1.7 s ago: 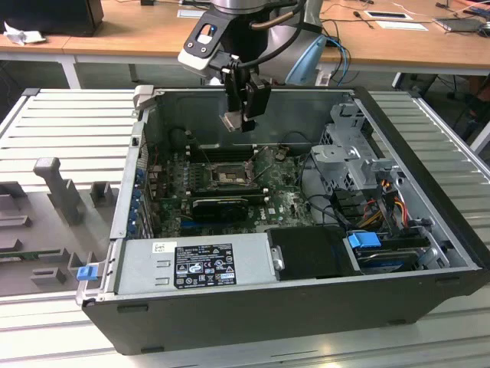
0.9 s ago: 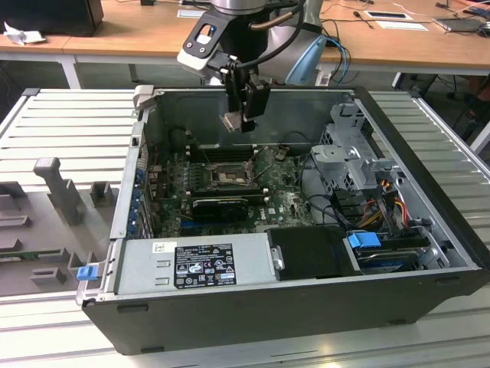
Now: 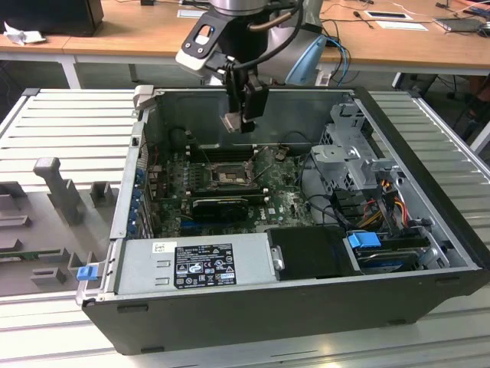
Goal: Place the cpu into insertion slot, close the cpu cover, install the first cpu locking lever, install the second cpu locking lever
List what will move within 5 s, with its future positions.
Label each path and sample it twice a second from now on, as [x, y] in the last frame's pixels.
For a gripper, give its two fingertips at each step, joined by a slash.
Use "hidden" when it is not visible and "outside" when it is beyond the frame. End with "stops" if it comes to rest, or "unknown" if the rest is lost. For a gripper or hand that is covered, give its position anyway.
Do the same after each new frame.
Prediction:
square silver CPU: [237, 121] [238, 123] [238, 125] [239, 127] [237, 132] [235, 136] [235, 140] [235, 144] [234, 147] [234, 150] [234, 154]
gripper: [246, 132]/[236, 116] [245, 134]/[237, 118] [244, 137]/[239, 121] [243, 141]/[239, 124] [240, 144]/[237, 128] [239, 148]/[238, 131] [238, 153]/[237, 136] [238, 156]/[237, 139] [237, 159]/[236, 142] [237, 161]/[236, 144] [237, 166]/[236, 149]

